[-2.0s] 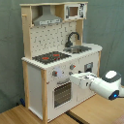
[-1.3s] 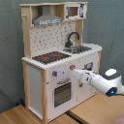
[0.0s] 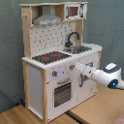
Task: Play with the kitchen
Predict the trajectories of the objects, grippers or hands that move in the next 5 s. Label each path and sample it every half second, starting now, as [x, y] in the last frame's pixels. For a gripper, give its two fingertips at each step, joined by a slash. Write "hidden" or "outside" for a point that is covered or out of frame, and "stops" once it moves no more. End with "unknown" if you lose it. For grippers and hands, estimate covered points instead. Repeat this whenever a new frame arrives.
gripper: [76, 65]/[82, 68] [75, 64]/[80, 68] [73, 64]/[79, 68] [72, 64]/[77, 68] [72, 66]/[77, 70] [69, 65]/[75, 69] [71, 67]/[71, 67] stops

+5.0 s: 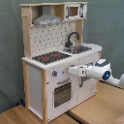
gripper: [71, 67]/[71, 67] [71, 67]/[71, 67] [72, 67]/[72, 67] [72, 67]/[72, 67] [72, 67]/[72, 67] [72, 67]/[72, 67] [68, 70]/[74, 64] [68, 70]/[74, 65] [68, 71]/[74, 67] [69, 71]/[75, 68] [68, 71]/[75, 68]

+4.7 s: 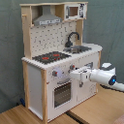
gripper: [69, 71]/[75, 68] [69, 70]/[75, 68] [71, 66]/[78, 65] [71, 60]/[79, 59] [72, 53]/[80, 52] [73, 47]/[81, 45] [74, 39]/[82, 38] [76, 32]/[83, 31] [76, 23]/[83, 23] [75, 17]/[81, 17] [74, 12]/[81, 12]

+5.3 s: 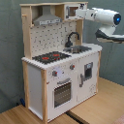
white toy microwave door: [75, 11] [75, 11] [75, 11] [75, 11] [75, 11] [75, 11] [75, 11] [75, 11] [75, 12] [76, 12] [77, 12]
gripper: [75, 10]/[82, 10] [76, 9]/[82, 9] [74, 13]/[81, 12] [72, 16]/[79, 15] [69, 16]/[76, 15] [67, 16]/[74, 15] [64, 17]/[71, 15] [66, 16]/[69, 15] [69, 16]/[69, 16] [71, 16]/[71, 16] [73, 16]/[73, 16]

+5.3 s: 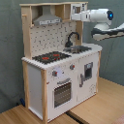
white toy microwave door: [78, 12] [79, 12] [81, 12] [80, 12] [79, 12] stops
gripper: [74, 16]/[74, 16] [76, 16]/[76, 16] [79, 17]/[79, 17] [78, 15]/[81, 15] [77, 13]/[83, 13] [76, 9]/[81, 9] [74, 7]/[78, 8] [72, 5]/[77, 7] [70, 4]/[75, 6] [69, 3]/[74, 6] [68, 1]/[73, 5]

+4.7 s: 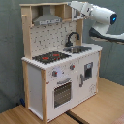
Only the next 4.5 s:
gripper: [68, 2]/[73, 6] [68, 1]/[73, 5] [67, 0]/[72, 5] outside/[72, 5] outside/[72, 6] outside/[72, 8] [67, 1]/[72, 11] [69, 2]/[72, 12] [71, 2]/[73, 13] [72, 3]/[73, 14]

